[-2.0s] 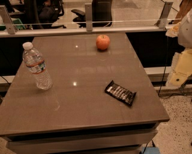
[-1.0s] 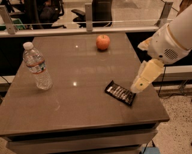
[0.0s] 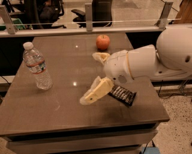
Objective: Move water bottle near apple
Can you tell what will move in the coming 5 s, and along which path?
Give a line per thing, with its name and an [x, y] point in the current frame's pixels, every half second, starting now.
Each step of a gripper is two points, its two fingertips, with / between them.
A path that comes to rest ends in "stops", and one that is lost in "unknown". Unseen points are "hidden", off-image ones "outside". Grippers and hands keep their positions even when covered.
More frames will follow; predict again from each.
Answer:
clear plastic water bottle: [38, 67] [38, 67] [38, 67] [38, 67] [38, 67] [38, 67] [30, 71] [34, 70] [50, 66] [77, 64] [97, 63]
robot gripper: [82, 102]/[93, 55] [74, 102]/[85, 51] [67, 102]/[80, 54] [55, 101]/[70, 57] [41, 100]/[59, 61] [28, 98]/[48, 65] [22, 90]/[34, 72] [30, 84]/[37, 73] [46, 79]/[54, 68] [70, 77]/[80, 67] [88, 76]/[100, 66]

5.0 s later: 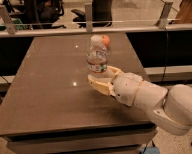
clear plastic water bottle: [97, 63] [101, 57] [114, 38] [118, 33] [123, 27] [121, 28] [120, 29] [121, 33] [121, 34] stops
robot gripper: [88, 76]/[100, 66] [92, 70]/[104, 60] [104, 52]/[116, 44] [109, 45]/[120, 38] [114, 38]/[124, 32] [113, 37]/[122, 32] [113, 38]/[121, 32] [114, 41]/[122, 36] [114, 43]/[122, 37] [113, 43]/[121, 37] [112, 43]/[121, 38]

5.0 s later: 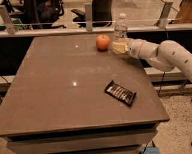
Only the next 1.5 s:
robot gripper: [112, 43]/[121, 38] [114, 46]/[127, 37] [115, 50]/[134, 36] [116, 52]/[138, 35]

